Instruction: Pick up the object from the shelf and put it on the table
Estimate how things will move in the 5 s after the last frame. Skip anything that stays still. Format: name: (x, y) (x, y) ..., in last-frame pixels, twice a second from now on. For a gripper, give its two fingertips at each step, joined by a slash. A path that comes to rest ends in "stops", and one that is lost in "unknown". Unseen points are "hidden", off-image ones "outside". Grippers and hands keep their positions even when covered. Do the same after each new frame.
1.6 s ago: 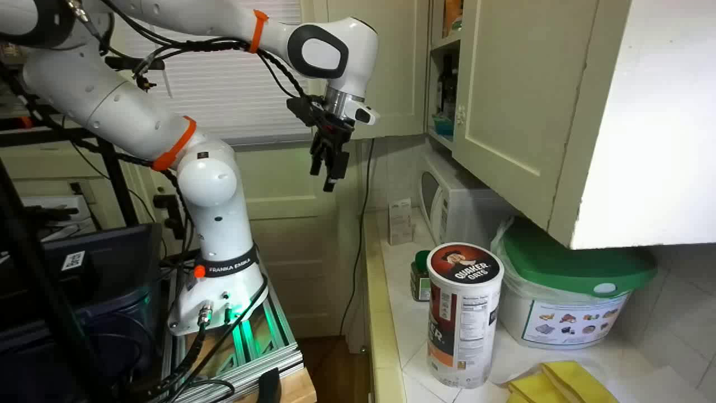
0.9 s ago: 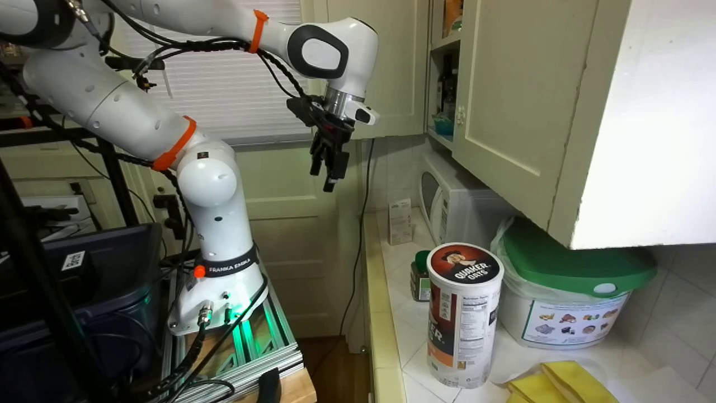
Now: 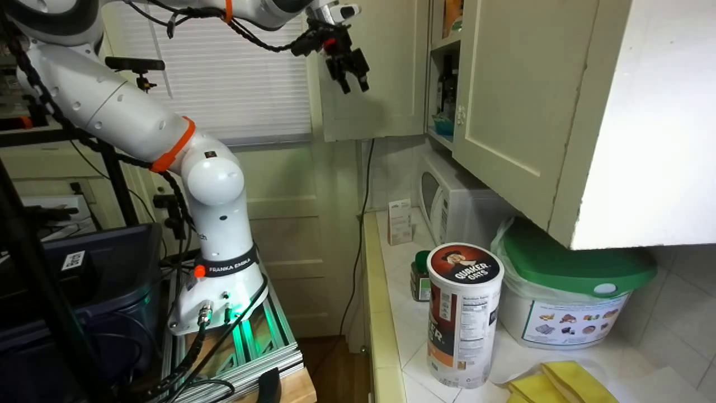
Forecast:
orange pouch: (454, 9) (454, 9) (454, 9) (454, 9) (454, 9) (454, 9) (454, 9) (450, 8) (440, 5) (430, 5) (424, 14)
gripper: (367, 90)/(350, 93) (378, 21)/(359, 35) (381, 20)/(363, 34) (413, 6)/(395, 15) outside outside outside outside outside outside outside

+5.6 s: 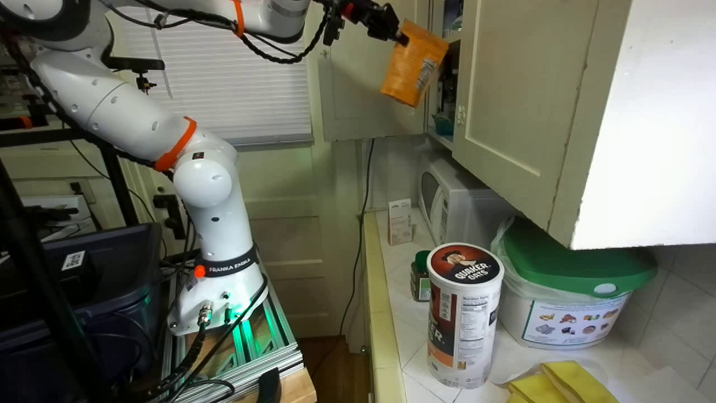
orange pouch: (413, 63) (416, 71) (420, 86) (431, 127) (435, 145) (432, 151) (424, 163) (415, 171) (416, 175) (414, 177) (410, 179)
gripper: (408, 43)/(408, 43) (409, 52)/(409, 52) (414, 66)/(414, 66) (426, 114)/(426, 114) (431, 123)/(430, 124) (425, 136)/(425, 136) (418, 147)/(418, 147) (416, 152)/(416, 152) (411, 161)/(411, 161) stops

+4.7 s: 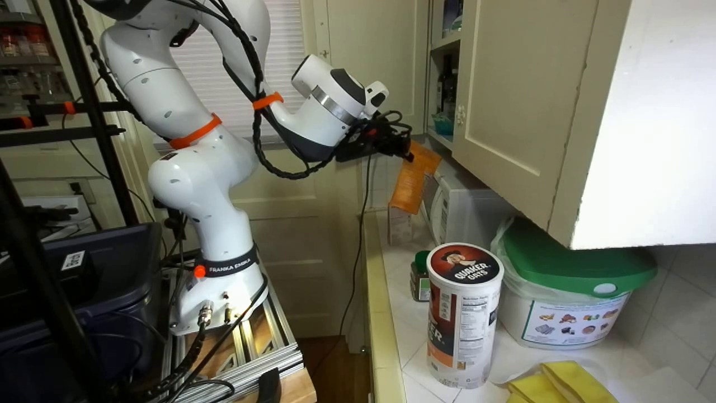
orange pouch: (414, 177) (409, 180) (414, 181) (408, 199) (406, 209) (407, 216) (408, 221) (411, 232) (412, 240) stops
gripper: (411, 160)/(411, 161) (406, 164)/(406, 164) (410, 163)/(410, 163) (408, 179)/(407, 179) (405, 188)/(405, 188) (404, 197)/(403, 197) (406, 200)/(406, 200) (411, 209)/(411, 210) (414, 217)/(407, 218) (410, 188)/(389, 195) (429, 156)/(404, 170)

